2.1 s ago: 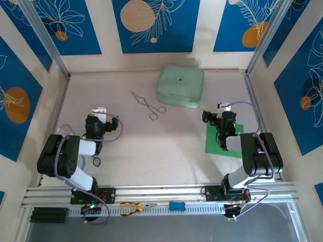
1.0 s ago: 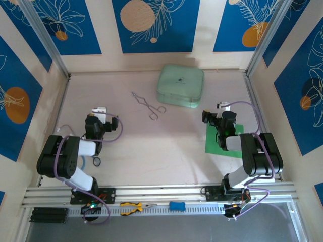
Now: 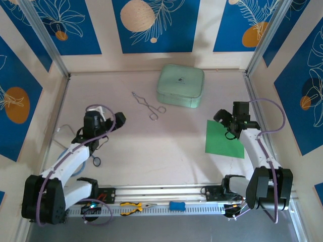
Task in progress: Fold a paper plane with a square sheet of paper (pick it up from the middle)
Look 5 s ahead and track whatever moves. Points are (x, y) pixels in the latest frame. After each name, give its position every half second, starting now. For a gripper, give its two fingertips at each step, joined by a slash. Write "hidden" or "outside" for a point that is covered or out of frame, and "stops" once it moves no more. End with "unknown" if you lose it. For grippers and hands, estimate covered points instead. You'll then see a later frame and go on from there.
green square paper sheet: (225, 139) (225, 139) (225, 139) (219, 139) (213, 138) (212, 138) (204, 140) (186, 143) (179, 144) (177, 145) (170, 147)
robot's left gripper: (109, 123)/(122, 116) (118, 132)/(134, 128) (116, 131)/(132, 128) (115, 132)/(131, 128) (115, 132)/(131, 129) (115, 132)/(131, 129) (115, 132)/(131, 129) (114, 133)/(131, 129) (122, 136)/(137, 134) (148, 142)/(163, 142) (143, 139)/(159, 139)
robot's right gripper: (220, 118)/(234, 128) (209, 127)/(224, 136) (203, 132)/(218, 139) (196, 135)/(211, 140) (186, 137)/(203, 140) (200, 129)/(215, 135) (191, 136)/(207, 141) (171, 142)/(187, 146) (171, 131)/(186, 137) (178, 135)/(190, 141) (166, 140)/(178, 148)

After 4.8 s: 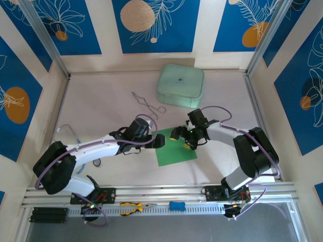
green square paper sheet: (174, 145) (164, 151) stops
robot's left gripper: (147, 142)/(163, 141) (140, 138)/(156, 137) (151, 144)/(166, 145) (154, 148)/(170, 150) (153, 147)/(169, 151) (152, 144)/(169, 149) stops
robot's right gripper: (172, 139)/(184, 146) (165, 140)/(176, 150) (185, 130)/(196, 140) (192, 135)/(206, 143) (193, 134)/(207, 142) (188, 136)/(202, 143) (188, 137)/(201, 145) (187, 139)/(201, 146) stops

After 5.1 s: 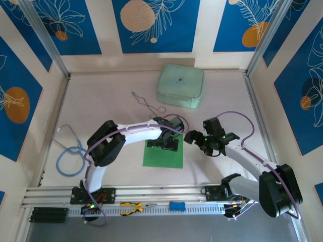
green square paper sheet: (164, 149) (164, 149) (164, 149) (163, 148) (165, 148) (170, 145) (174, 140) (170, 145) (169, 145) (167, 145) (163, 146)
robot's left gripper: (154, 146)/(171, 148) (155, 145)/(173, 148) (155, 146)/(172, 149) (157, 147)/(169, 149) (162, 147)/(170, 148) (168, 143)/(173, 143) (169, 139)/(173, 136) (165, 143)/(169, 141) (163, 144)/(167, 141) (156, 143)/(165, 140) (153, 145)/(160, 144)
robot's right gripper: (187, 140)/(201, 147) (187, 140)/(201, 147) (187, 140)/(201, 147) (188, 139)/(201, 147) (188, 134)/(201, 143) (189, 135)/(202, 144) (190, 134)/(201, 141) (185, 133)/(193, 138) (181, 138)/(189, 143) (178, 139)/(187, 144) (177, 140)/(186, 145)

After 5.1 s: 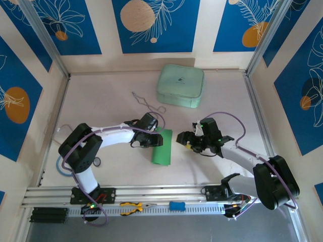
robot's right gripper: (177, 140)/(185, 145) (177, 141)/(186, 146) (179, 141)/(188, 146) (185, 141)/(194, 147) (186, 139)/(194, 145) (185, 140)/(194, 146) (182, 141)/(190, 146) (180, 144)/(183, 146) (173, 148)/(174, 148) (171, 146)/(171, 146) (170, 144)/(170, 144)

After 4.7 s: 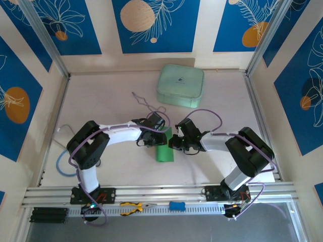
robot's left gripper: (156, 144)/(163, 143) (148, 140)/(159, 138) (152, 136)/(157, 135) (156, 138)/(159, 137) (157, 135)/(160, 134) (160, 138)/(162, 138) (161, 138)/(163, 137) (158, 142)/(161, 141) (157, 143)/(158, 143) (160, 140)/(161, 140) (159, 148)/(159, 148)

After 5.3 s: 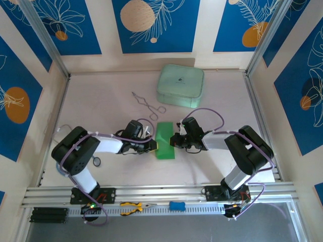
robot's left gripper: (158, 148)/(158, 148) (162, 148)/(162, 148) (160, 151)/(160, 151) (162, 149)/(162, 149) (159, 155)/(159, 155) (160, 153)/(160, 153) (158, 157)/(159, 157) (154, 153)/(155, 153) (157, 146)/(157, 146) (157, 142)/(157, 142) (156, 143)/(156, 143)

